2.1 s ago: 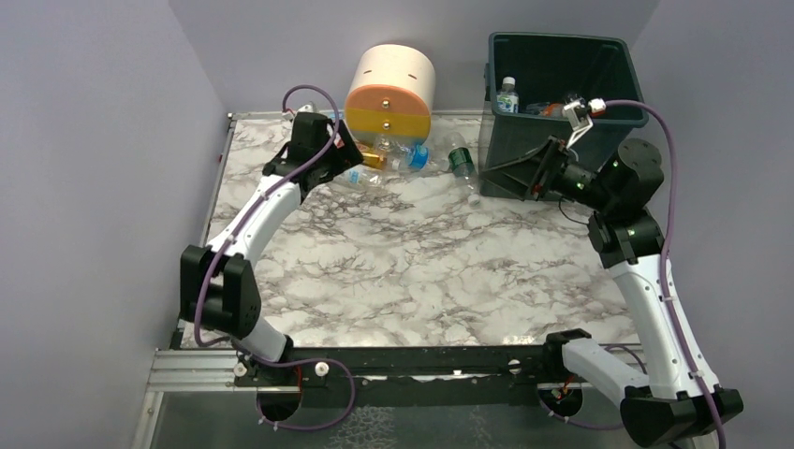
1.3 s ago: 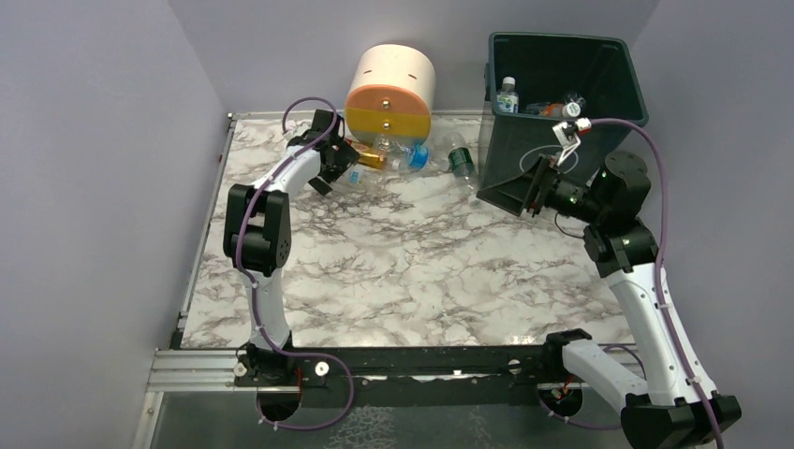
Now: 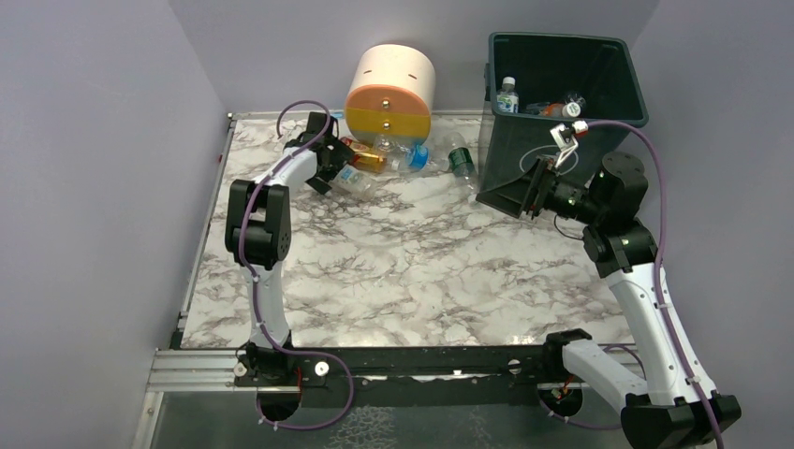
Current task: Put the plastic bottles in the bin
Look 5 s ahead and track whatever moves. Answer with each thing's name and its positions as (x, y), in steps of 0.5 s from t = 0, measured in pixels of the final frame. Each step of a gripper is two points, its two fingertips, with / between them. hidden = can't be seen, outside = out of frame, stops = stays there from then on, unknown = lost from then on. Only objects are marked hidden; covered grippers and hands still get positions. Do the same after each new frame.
clear bottle with pale blue and white label: (352, 179) (343, 188) (341, 200) (342, 215) (343, 224) (345, 225) (345, 224) (345, 227) (348, 229) (352, 227) (364, 228)
robot's left gripper: (329, 186)/(348, 161) (330, 192)/(346, 172) (329, 201)/(343, 184) (333, 212)/(350, 198) (335, 222)/(352, 210) (341, 224)/(358, 213) (342, 225)/(359, 215) (343, 232)/(360, 222) (346, 233)/(362, 224) (350, 232)/(366, 223) (356, 229)/(371, 221)
robot's right gripper: (479, 194)/(488, 192) (478, 198)/(487, 196) (479, 200)/(488, 198) (476, 207)/(485, 207) (466, 213)/(477, 217) (456, 225)/(469, 231) (452, 236)/(462, 243) (448, 233)/(456, 240) (445, 236)/(452, 244) stops

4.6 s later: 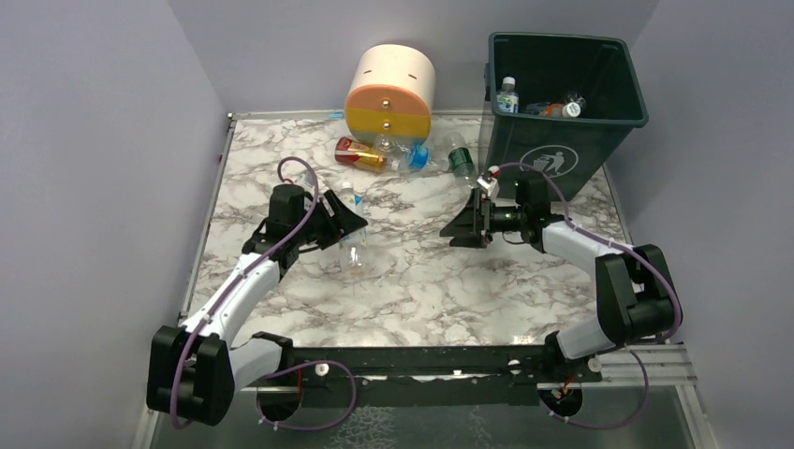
clear bottle with pale blue and white label: (352, 227) (367, 228) (382, 229) (391, 228) (397, 225) (402, 222) (403, 221) (404, 220) (404, 219) (403, 219) (412, 197)
robot's left gripper: (351, 232)/(367, 223) (358, 229)/(373, 221) (375, 232)/(388, 225) (393, 225)/(405, 217) (402, 227)/(413, 219) (406, 229)/(418, 222) (408, 227)/(419, 219) (408, 227)/(419, 219) (405, 228)/(422, 218) (402, 225)/(419, 218) (381, 211)/(400, 208)
robot's right gripper: (441, 234)/(449, 243) (446, 239)/(454, 247) (436, 255)/(443, 259) (413, 262)/(420, 263) (401, 263)/(406, 264) (394, 263)/(398, 263) stops

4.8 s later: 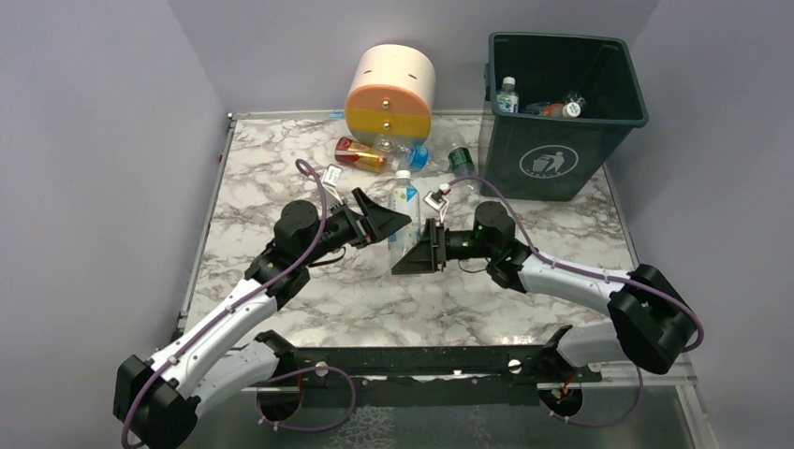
clear bottle with pale blue and white label: (403, 220) (423, 171) (443, 122) (480, 85) (532, 59) (584, 33) (613, 27) (622, 37) (588, 55) (543, 74) (542, 74)
robot's left gripper: (392, 223)/(411, 218) (373, 209)/(394, 207) (368, 215)/(390, 213) (370, 217)/(391, 214) (371, 219)/(392, 216) (372, 221)/(394, 218) (374, 223)/(396, 220) (380, 228)/(402, 224) (379, 227)/(402, 224) (395, 217)/(421, 211) (418, 199)/(445, 191)
robot's right gripper: (393, 268)/(396, 268) (393, 246)/(398, 245) (414, 173)/(419, 172) (459, 109)/(463, 110) (531, 73)/(530, 80) (571, 39)/(573, 46) (580, 37)/(592, 47) (588, 56)/(608, 68) (585, 58)/(610, 72) (585, 71)/(611, 81) (549, 159)/(571, 163)

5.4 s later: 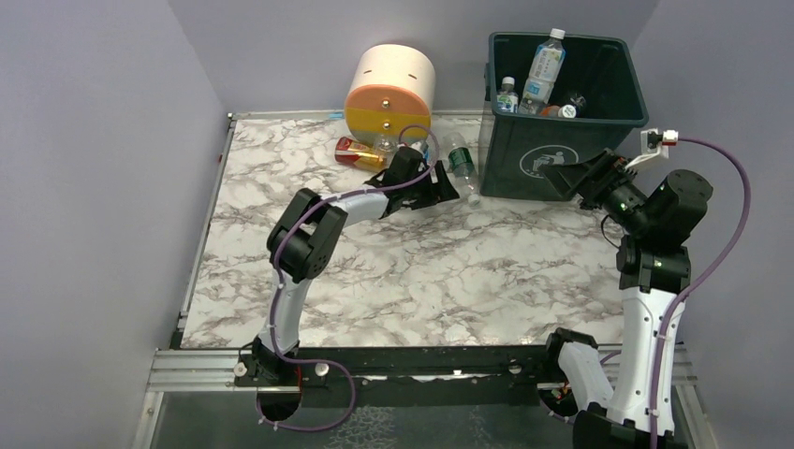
clear bottle with green label: (463, 166) (464, 166) (465, 165) (466, 164) (461, 169) (462, 189) (466, 226) (464, 236) (458, 232) (448, 233) (455, 229)
robot's left gripper: (438, 201)/(459, 195) (458, 197)/(476, 191) (466, 197)/(481, 192) (471, 199)/(480, 196) (462, 209)/(472, 206) (455, 227)/(465, 224) (438, 238)/(448, 237) (427, 224)/(437, 224) (428, 212)/(440, 212) (431, 196)/(442, 196) (437, 189)/(448, 190)
robot's right gripper: (543, 165)/(562, 170) (539, 169)/(557, 175) (538, 170)/(556, 177) (537, 172)/(554, 179) (534, 176)/(550, 183) (534, 177)/(550, 183) (533, 177)/(548, 183) (523, 194)/(536, 202) (489, 221)/(501, 226) (477, 219)/(494, 215) (458, 233)/(474, 216)

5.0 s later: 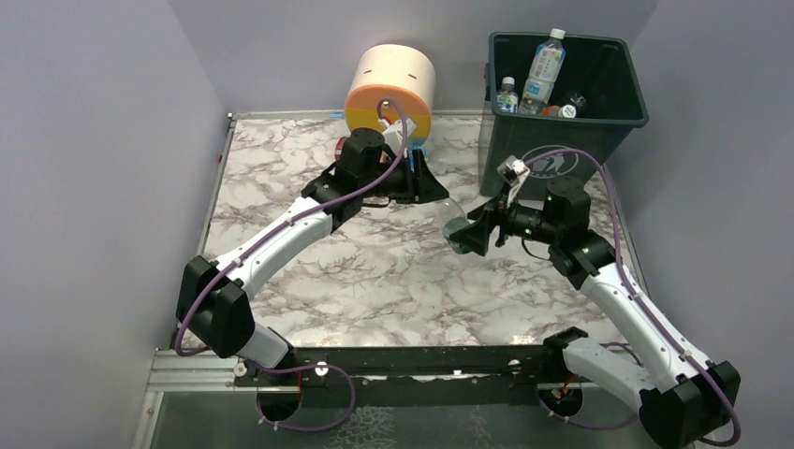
clear bottle with green label: (455, 228) (453, 231) (451, 230) (457, 228) (454, 226) (452, 199) (453, 143) (482, 89) (517, 60) (521, 66) (512, 79)
robot's left gripper: (438, 192)/(449, 193) (439, 193)/(449, 194) (441, 189)/(451, 190) (441, 190)/(451, 190) (433, 188)/(457, 189) (401, 165)/(426, 167) (388, 184)/(414, 186) (385, 194)/(410, 196) stops
robot's right gripper: (451, 233)/(467, 214) (439, 224)/(461, 203) (431, 227)/(453, 206) (430, 223)/(449, 207) (432, 222)/(447, 208) (429, 195)/(446, 180) (427, 135)/(448, 122) (474, 71)/(498, 63) (515, 25)/(542, 19) (522, 22)/(548, 19) (502, 48)/(536, 45)

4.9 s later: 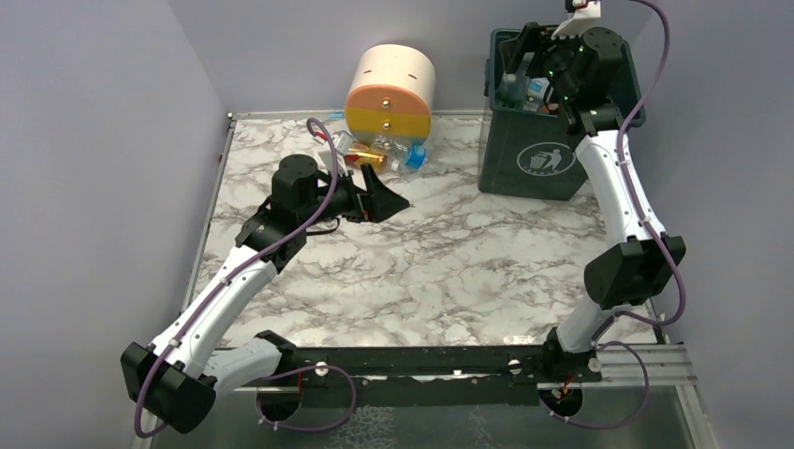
clear bottle with pale blue and white label: (545, 81) (558, 89) (561, 94) stops
robot's left gripper: (383, 199)/(408, 202) (384, 200)/(409, 202) (380, 188)/(408, 183) (394, 169)/(420, 156) (414, 180)/(437, 161) (407, 170)/(429, 149) (405, 167)/(426, 146) (407, 172)/(427, 151) (407, 167)/(424, 150) (403, 178)/(419, 163) (403, 184)/(420, 173)
robot's right gripper: (504, 42)/(538, 39) (503, 48)/(538, 46) (482, 110)/(510, 97) (462, 193)/(483, 180) (464, 203)/(486, 191) (465, 209)/(487, 196) (465, 212)/(486, 200) stops

